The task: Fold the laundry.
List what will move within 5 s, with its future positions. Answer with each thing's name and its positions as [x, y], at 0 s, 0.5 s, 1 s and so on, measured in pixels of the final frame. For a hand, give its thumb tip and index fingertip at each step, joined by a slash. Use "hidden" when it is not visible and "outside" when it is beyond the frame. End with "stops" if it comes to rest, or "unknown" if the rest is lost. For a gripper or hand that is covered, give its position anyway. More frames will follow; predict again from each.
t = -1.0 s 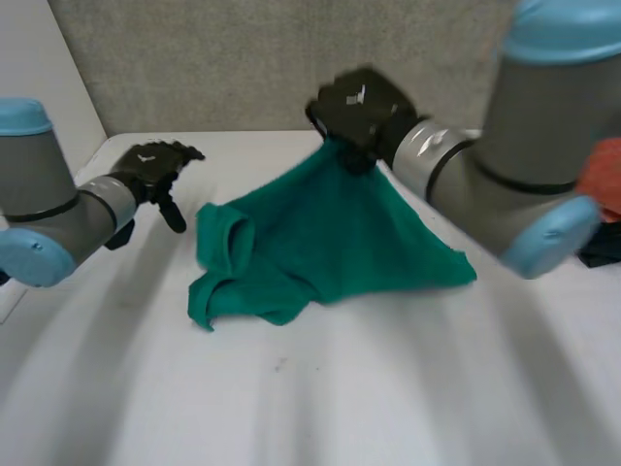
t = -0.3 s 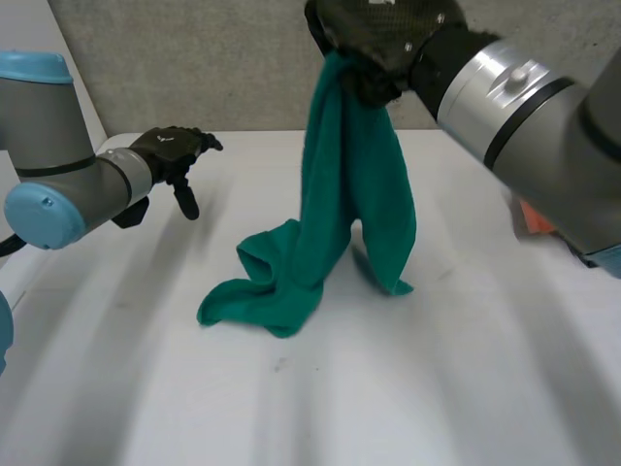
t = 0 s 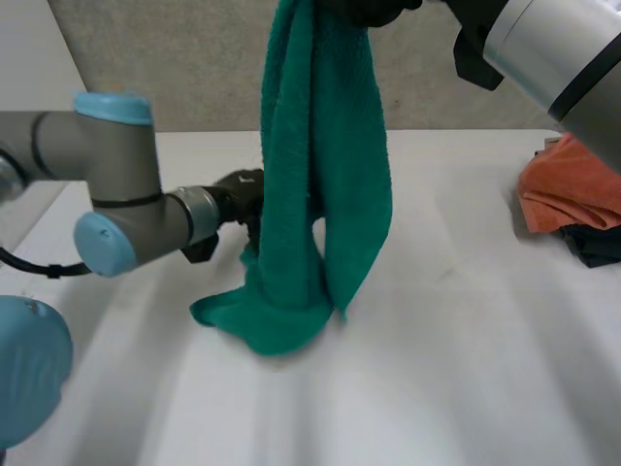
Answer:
green towel: [312, 175] [311, 49] [279, 188] [274, 229] [270, 227] [264, 224] [275, 223] [275, 225] [281, 260] [288, 295] [283, 272]
left black-gloved robot hand: [259, 254]/[286, 196] outside [151, 295]/[175, 231] [122, 245]/[147, 191] [128, 237]/[157, 184] [145, 243]/[180, 189] [164, 241]/[191, 205] [162, 252]/[190, 217] [127, 290]/[156, 258] [92, 327]/[122, 298] [71, 278]/[99, 254]
right black-gloved robot hand: [347, 17]/[318, 2] outside [408, 294]/[377, 245] [435, 259]/[408, 207] [427, 235]/[407, 197] [408, 216]/[395, 197] [408, 185]/[396, 168] [409, 190]/[397, 175] [440, 241]/[419, 223] [471, 292]/[441, 271] [476, 264]/[448, 240]

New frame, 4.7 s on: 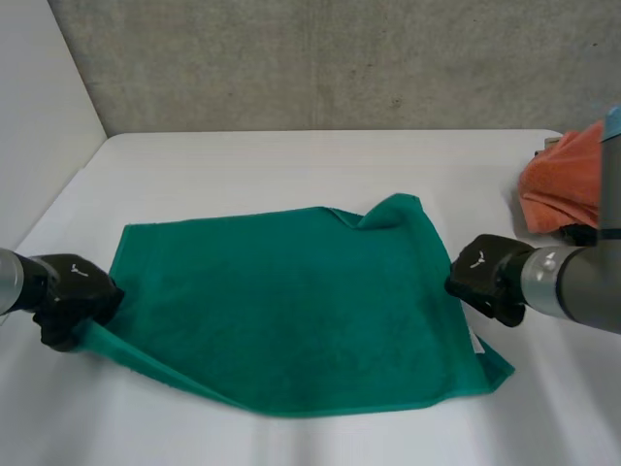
green towel: [291, 309] [278, 247] [265, 186] [252, 124] [277, 144] [296, 219] [293, 219] [297, 250] [301, 280] [306, 311] [299, 293]
left black-gloved robot hand: [78, 342]/[109, 315] [67, 235]/[92, 213] [56, 128]/[75, 111] [45, 21]/[58, 10] [82, 151]/[86, 130] [95, 209]/[106, 183] [91, 206]/[101, 180] [89, 245]/[104, 218] [87, 284]/[107, 256] [85, 322]/[111, 294] [107, 278]/[125, 251]
right black-gloved robot hand: [483, 313]/[450, 290] [472, 232]/[446, 207] [461, 151]/[442, 124] [449, 70]/[438, 41] [437, 176]/[422, 158] [442, 276]/[423, 217] [435, 303]/[415, 263] [458, 300]/[435, 264] [481, 297]/[455, 265] [505, 294]/[475, 266] [485, 283]/[455, 219]

